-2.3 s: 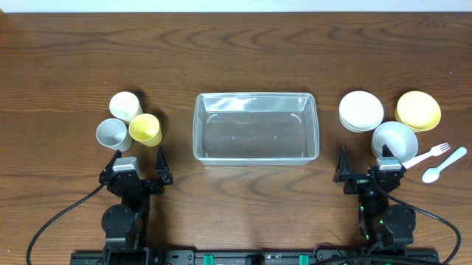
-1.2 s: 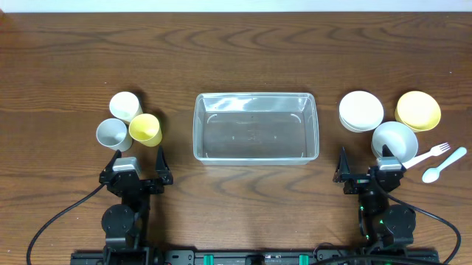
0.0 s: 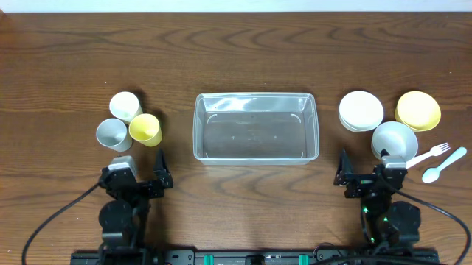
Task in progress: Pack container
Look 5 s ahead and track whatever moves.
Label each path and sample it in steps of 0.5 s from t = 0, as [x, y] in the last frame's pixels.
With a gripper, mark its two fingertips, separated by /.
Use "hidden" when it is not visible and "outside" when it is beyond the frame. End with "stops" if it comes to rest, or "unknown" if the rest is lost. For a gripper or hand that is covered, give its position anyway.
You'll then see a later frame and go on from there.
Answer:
yellow cup: [146, 130] [146, 130] [146, 130] [146, 130] [146, 130] [147, 129] [148, 127] [164, 109] [204, 109] [216, 117] [216, 118]
robot's left gripper: [122, 159]/[159, 152] [110, 159]/[152, 147] [114, 143]/[156, 130] [132, 128]/[168, 118] [142, 131]/[171, 124] [153, 133]/[160, 131] [157, 132]/[158, 132] [181, 99]/[182, 99] [226, 112]/[226, 112] [224, 121]/[234, 124] [217, 118]/[232, 122]
robot's right gripper: [343, 151]/[381, 151] [348, 142]/[389, 145] [344, 138]/[386, 142] [344, 139]/[386, 143] stops

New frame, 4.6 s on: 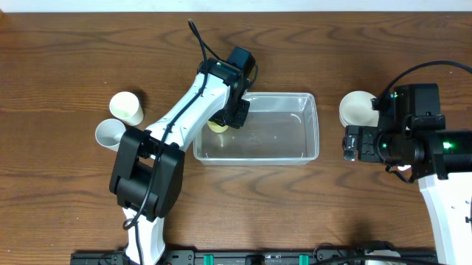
robot's left gripper: [223, 120]/[235, 124] [214, 114]/[230, 119] [226, 102]/[240, 106] [244, 125]/[249, 127] [233, 121]/[239, 124] [229, 124]/[235, 127] [227, 125]/[235, 129] [233, 132]/[240, 136] [219, 98]/[245, 110] [106, 82]/[140, 71] [123, 104]/[149, 93]

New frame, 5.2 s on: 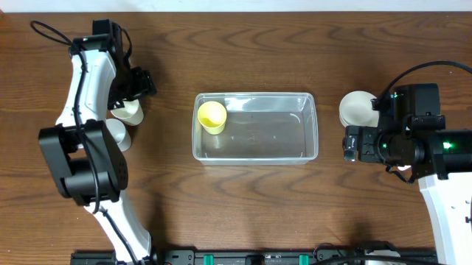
white cup: [126, 108] [126, 108] [128, 110] [129, 111] [134, 107] [150, 91] hidden hidden hidden [241, 116] [241, 115]
robot's left gripper: [126, 107]/[152, 96] [135, 113]/[150, 107] [140, 112]/[145, 110] [142, 111]/[143, 111] [145, 107]/[146, 106] [187, 89]/[188, 89] [257, 119]/[258, 120] [249, 123]/[250, 124] [246, 119]/[255, 122] [221, 103]/[244, 113] [97, 102]/[130, 90]

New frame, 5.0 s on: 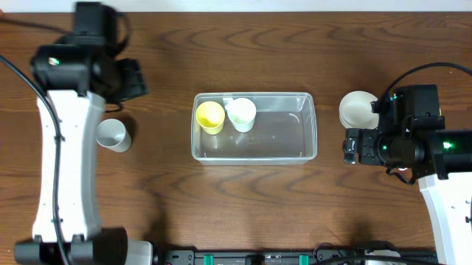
grey cup: [114, 135] [114, 135] [114, 136] [119, 135] [127, 127] [135, 118] [182, 126] [205, 131] [207, 133] [208, 135] [209, 136]
robot's left gripper: [100, 98]/[134, 87] [107, 137]/[133, 122] [119, 143]/[137, 133] [126, 141]/[131, 138] [128, 140]/[129, 139] [140, 118]/[141, 118] [208, 127]/[209, 127] [218, 139]/[218, 139] [220, 139]/[221, 139] [220, 138]/[221, 139] [220, 141]/[224, 142]
robot's right gripper: [344, 146]/[386, 150] [344, 146]/[386, 150] [345, 146]/[386, 150] [345, 146]/[386, 150] [345, 146]/[386, 151] [347, 139]/[388, 146] [351, 138]/[393, 146] stops

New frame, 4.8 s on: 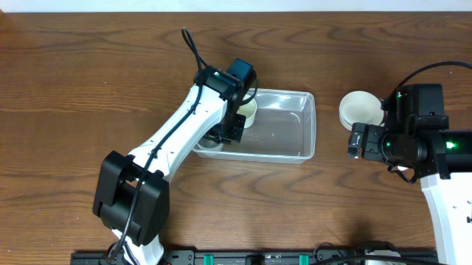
robot's left gripper: [219, 140]/[224, 141] [218, 145]/[223, 146] [208, 121]/[227, 126] [127, 106]/[156, 101] [108, 116]/[139, 106] [125, 130]/[153, 122] stops
robot's right gripper: [351, 141]/[393, 149] [351, 141]/[393, 150] [351, 141]/[393, 150] [361, 127]/[402, 139] [368, 121]/[404, 136] [368, 112]/[404, 125] [363, 135]/[399, 145] [368, 139]/[392, 144] [367, 143]/[381, 145] [372, 144]/[375, 144] [373, 145]/[373, 145]

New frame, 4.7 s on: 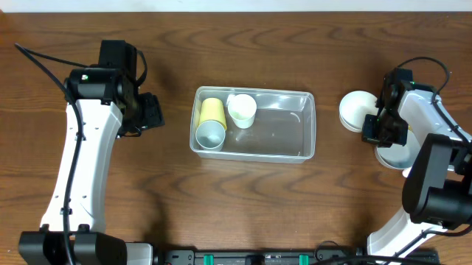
grey bowl: [398, 148] [379, 132] [361, 117] hidden [291, 114] [282, 122] stops
robot's right gripper: [374, 144]/[374, 144] [374, 145]/[374, 145] [340, 96]/[340, 96] [276, 110]/[276, 110] [273, 121]/[273, 121] [272, 121]/[279, 117] [274, 112]/[296, 103] [343, 86]/[378, 84] [330, 118]/[361, 115] [339, 120]/[349, 119] [344, 120]/[344, 120]

